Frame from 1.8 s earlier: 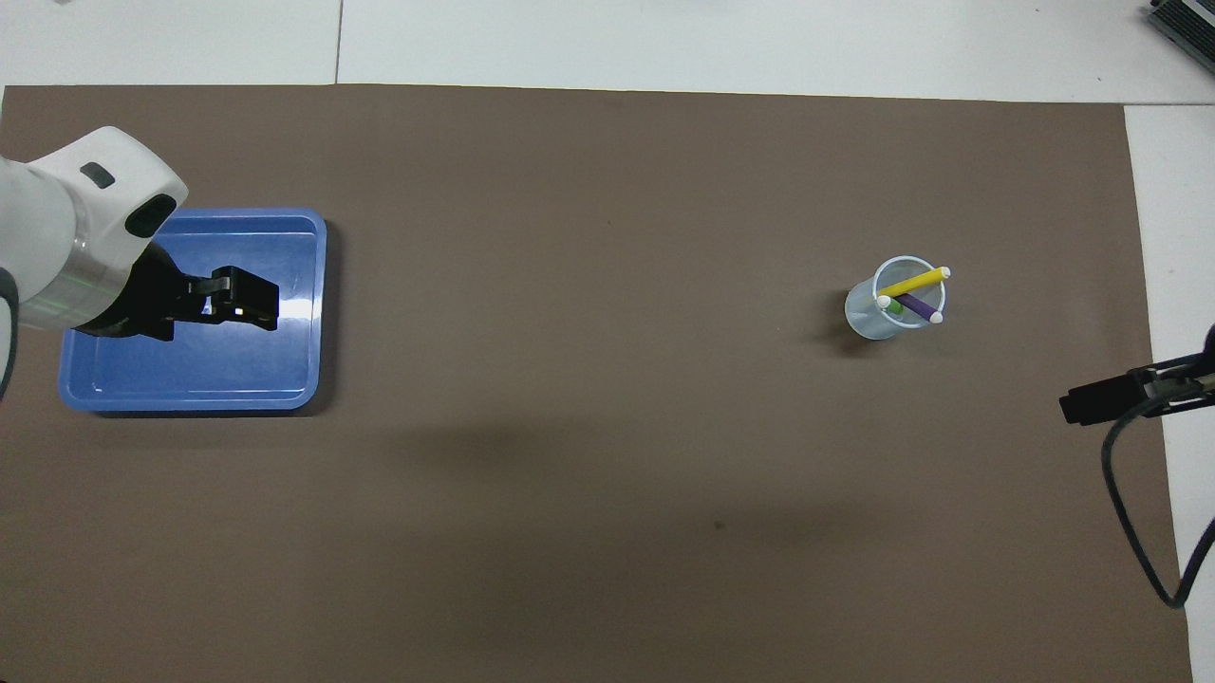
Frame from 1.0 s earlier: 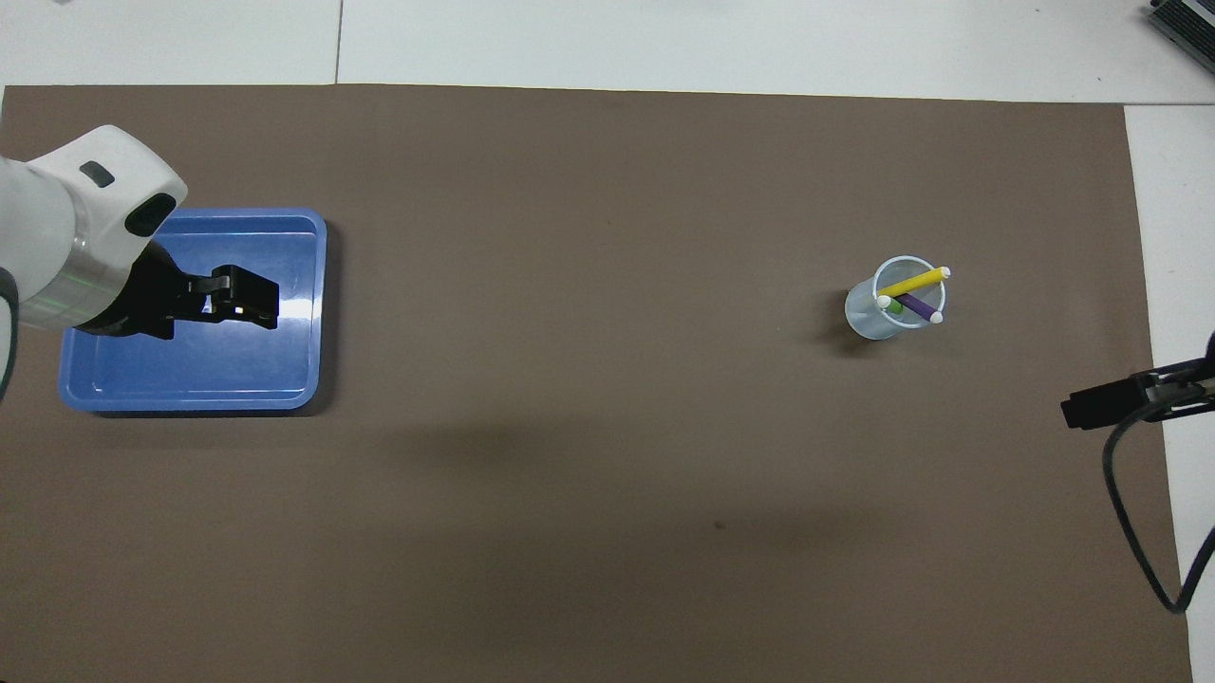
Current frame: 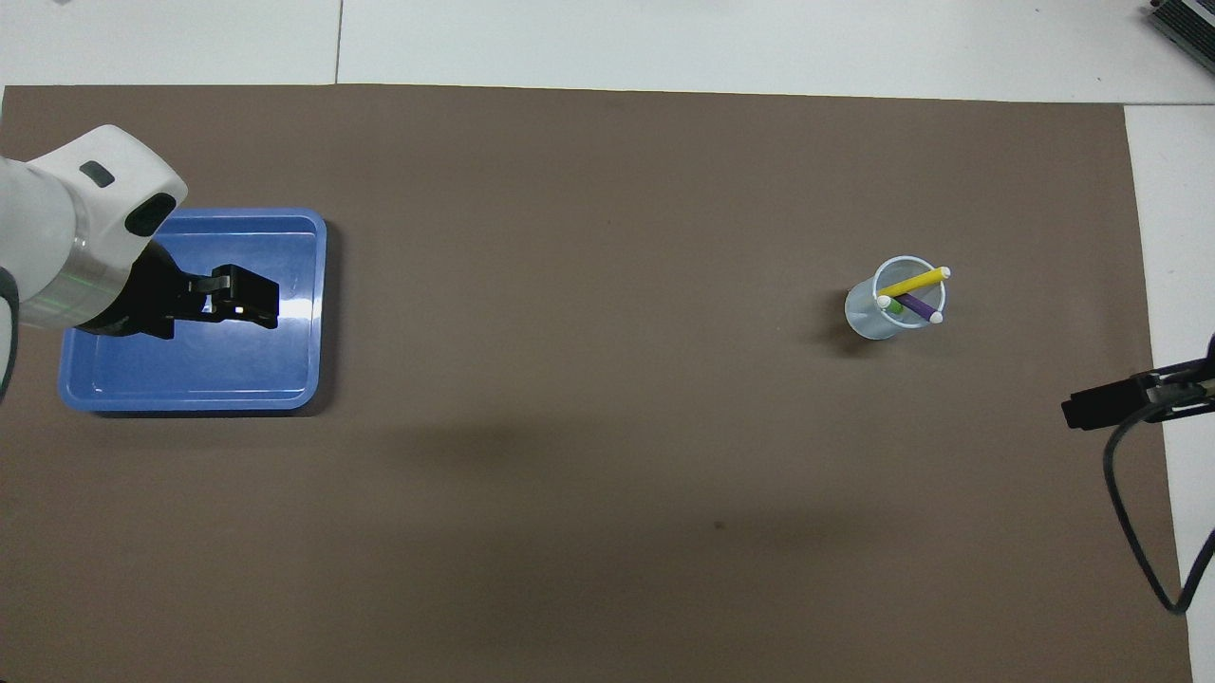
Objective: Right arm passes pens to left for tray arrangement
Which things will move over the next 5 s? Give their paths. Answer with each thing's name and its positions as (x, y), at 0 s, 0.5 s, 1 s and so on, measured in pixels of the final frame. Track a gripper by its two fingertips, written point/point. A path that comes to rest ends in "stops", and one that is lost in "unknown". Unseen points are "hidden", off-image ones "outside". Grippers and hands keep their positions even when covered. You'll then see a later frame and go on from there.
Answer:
robot's left gripper: (266, 315)/(170, 326) (267, 315)/(171, 326) (267, 315)/(171, 326) (267, 315)/(171, 325) (269, 315)/(172, 325) (269, 315)/(172, 325) (270, 314)/(174, 326) (281, 313)/(185, 330) (283, 306)/(189, 339) (339, 307)/(260, 363) (382, 332)/(313, 396)
robot's right gripper: (1178, 394)/(1075, 414) (1178, 394)/(1075, 414) (1178, 394)/(1075, 414) (1178, 394)/(1075, 414) (1178, 394)/(1075, 414) (1179, 387)/(1075, 407) (1210, 368)/(1103, 386) outside/(1116, 400) (1076, 328)/(990, 357) (953, 280)/(880, 310) (919, 279)/(863, 307)

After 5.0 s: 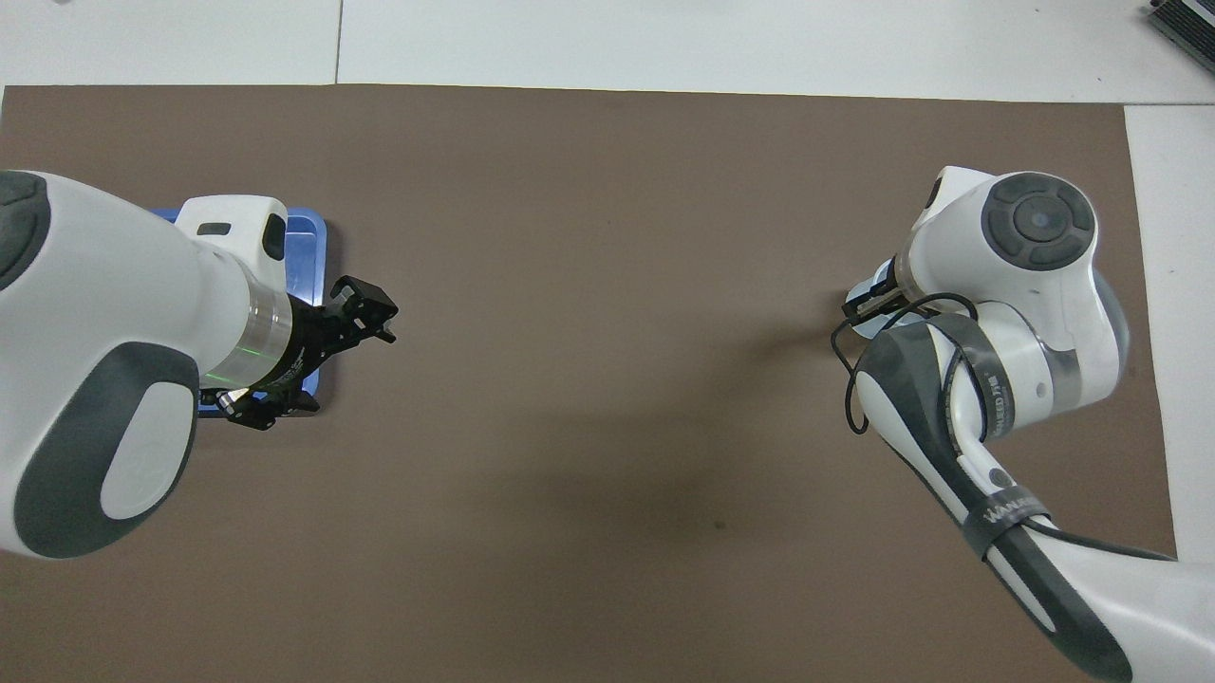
green pen: hidden hidden hidden hidden hidden (942, 303) (873, 290) (803, 277) (719, 268) (651, 260) (637, 264)
robot's left gripper: (382, 332)/(312, 395) (381, 329)/(313, 393) (377, 312)/(312, 377) (377, 311)/(311, 377) (376, 307)/(312, 373) (408, 311)/(354, 386) (458, 312)/(427, 401) (506, 272)/(510, 369) (577, 282)/(609, 370) (614, 264)/(653, 343) (633, 229)/(672, 304)
robot's right gripper: (920, 279)/(864, 306) (908, 284)/(859, 307) (901, 288)/(869, 304) (896, 289)/(880, 296) (914, 281)/(900, 287) (963, 280)/(946, 285) (945, 272)/(929, 272) (844, 263)/(830, 257) (720, 255)/(709, 244) (691, 257)/(680, 245) (677, 258)/(667, 246)

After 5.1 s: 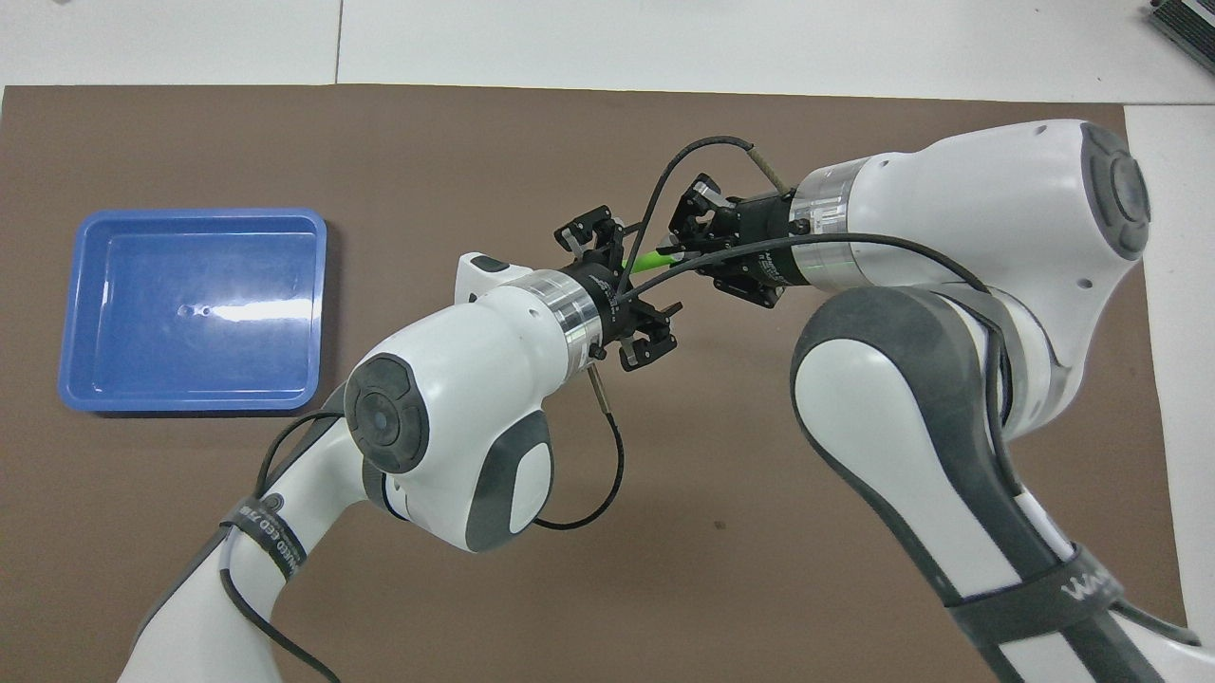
green pen: (634, 266) (634, 266) (634, 266) (634, 265) (631, 261) (626, 255) (600, 256) (554, 273) (473, 291) (343, 304) (267, 319)
robot's left gripper: (634, 226)/(672, 299) (635, 221)/(666, 282) (624, 225)/(647, 276) (621, 228)/(639, 270) (623, 250)/(629, 267) (616, 239)/(622, 255) (601, 238)/(604, 255) (549, 257)/(545, 273) (488, 273)/(480, 286) (350, 283)/(337, 291) (267, 297)/(253, 299)
robot's right gripper: (676, 259)/(665, 246) (675, 259)/(665, 246) (675, 259)/(665, 246) (675, 259)/(665, 246) (673, 253)/(663, 241) (693, 270)/(657, 225) (858, 267)/(787, 237) (968, 275)/(894, 286) (959, 297)/(901, 312) (953, 309)/(911, 319) (947, 314)/(915, 322)

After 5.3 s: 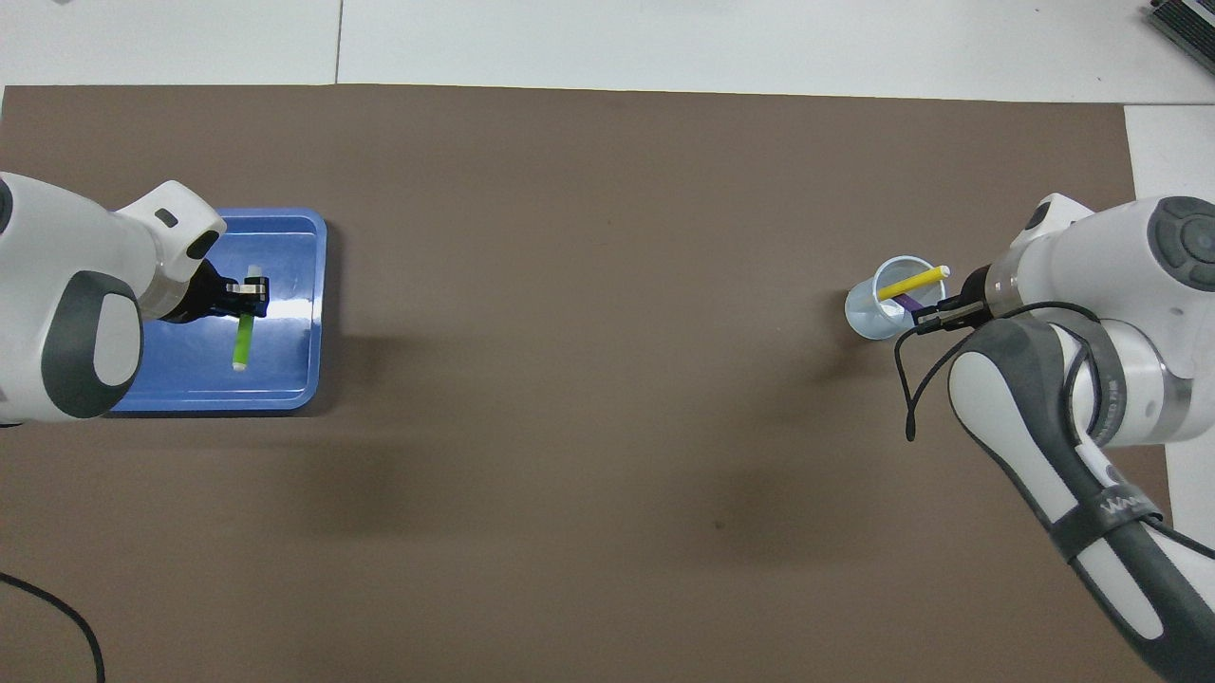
green pen: (245, 321) (265, 326) (269, 319) (277, 319) (277, 319) (277, 319) (277, 319) (277, 319) hidden hidden hidden
purple pen: (907, 302) (907, 302) (918, 296) (952, 301) (915, 295) (807, 279) (675, 271) (627, 270) stops
robot's left gripper: (258, 306)/(244, 307) (277, 313)/(264, 315) (279, 305)/(267, 306) (286, 304)/(260, 307) (281, 303)/(247, 307) (274, 295)/(232, 306) (338, 298)/(296, 323) (431, 284)/(394, 333) (543, 237)/(530, 306) (639, 244)/(636, 313) (625, 257)/(621, 311)
robot's right gripper: (942, 316)/(919, 322) (937, 314)/(924, 318) (950, 309)/(937, 312) (1009, 316)/(994, 319) (965, 315)/(951, 312) (847, 295)/(836, 286) (702, 288)/(693, 275) (651, 292)/(643, 278) stops

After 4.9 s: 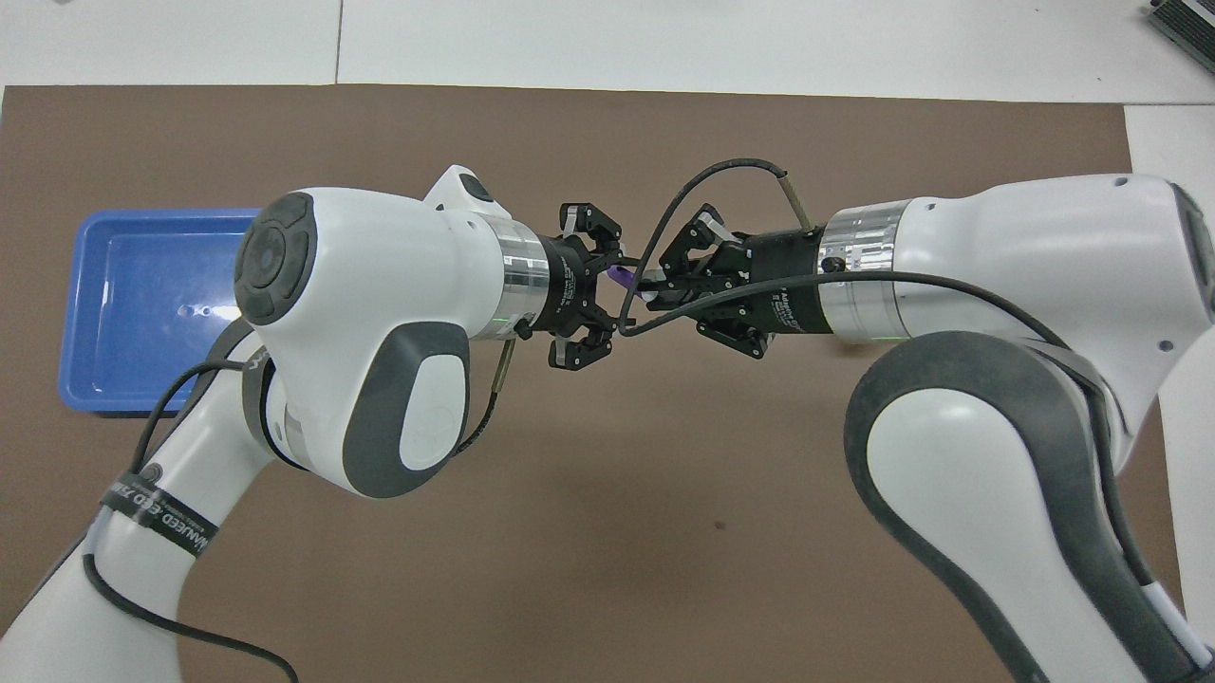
purple pen: (625, 277) (625, 277) (625, 279) (620, 279) (582, 281) (439, 288) (295, 285) (198, 285) (154, 281) (201, 293) (208, 299)
robot's left gripper: (630, 258)/(626, 314) (624, 259)/(621, 300) (626, 263)/(626, 283) (625, 263)/(624, 281) (586, 265)/(581, 282) (450, 277)/(440, 291) (304, 268)/(291, 277) (201, 273)/(187, 276) (158, 275)/(143, 276) (208, 288)/(195, 288) (213, 293)/(199, 293)
robot's right gripper: (652, 298)/(644, 284) (652, 298)/(644, 284) (658, 293)/(649, 279) (662, 302)/(644, 271) (735, 316)/(680, 251) (925, 293)/(853, 275) (1000, 290)/(937, 286) (969, 282)/(921, 278) (960, 283)/(924, 281) (949, 287)/(928, 286) (946, 286)/(933, 286)

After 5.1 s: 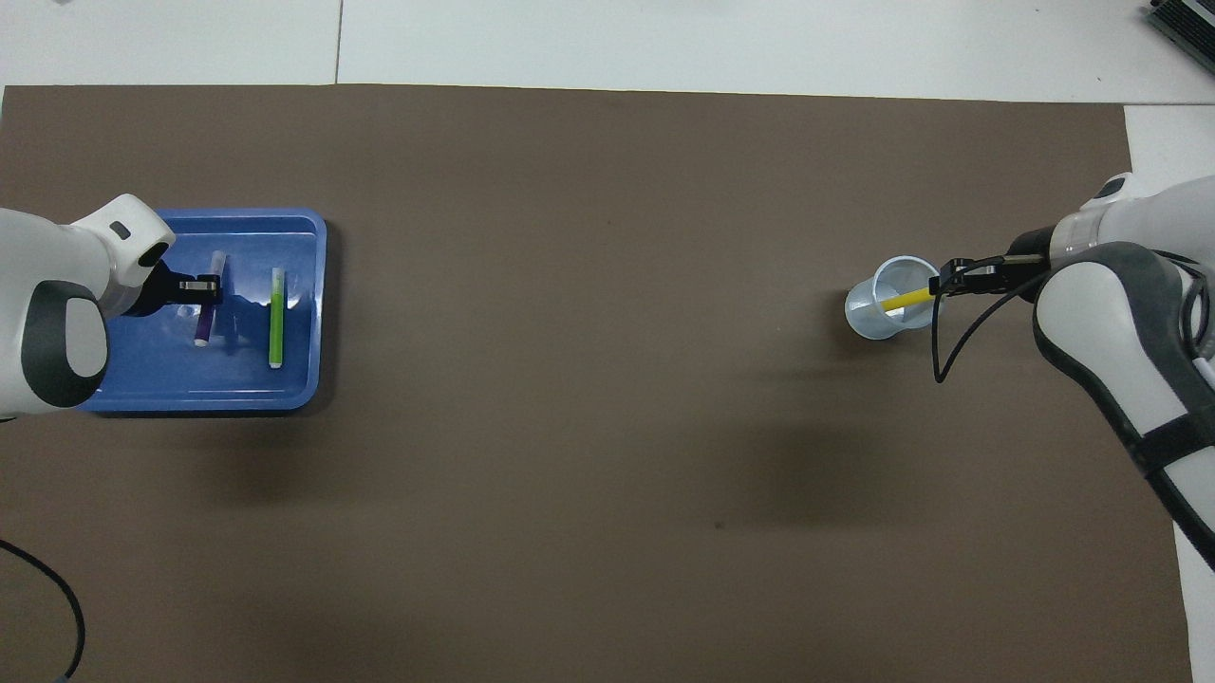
yellow pen: (907, 298) (915, 299) (876, 290) (735, 278) (639, 262) (580, 270) stops
robot's left gripper: (215, 294)/(199, 295) (221, 297)/(187, 299) (217, 288)/(179, 299) (322, 286)/(288, 317) (418, 265)/(399, 311) (514, 207)/(516, 259) (566, 203)/(574, 256) (560, 203)/(567, 254) (556, 224)/(560, 274) (581, 246)/(582, 292) (584, 267)/(583, 283)
robot's right gripper: (946, 287)/(933, 286) (972, 284)/(960, 284) (936, 279)/(922, 275) (770, 274)/(757, 264) (675, 264)/(664, 250) (617, 277)/(607, 264) stops

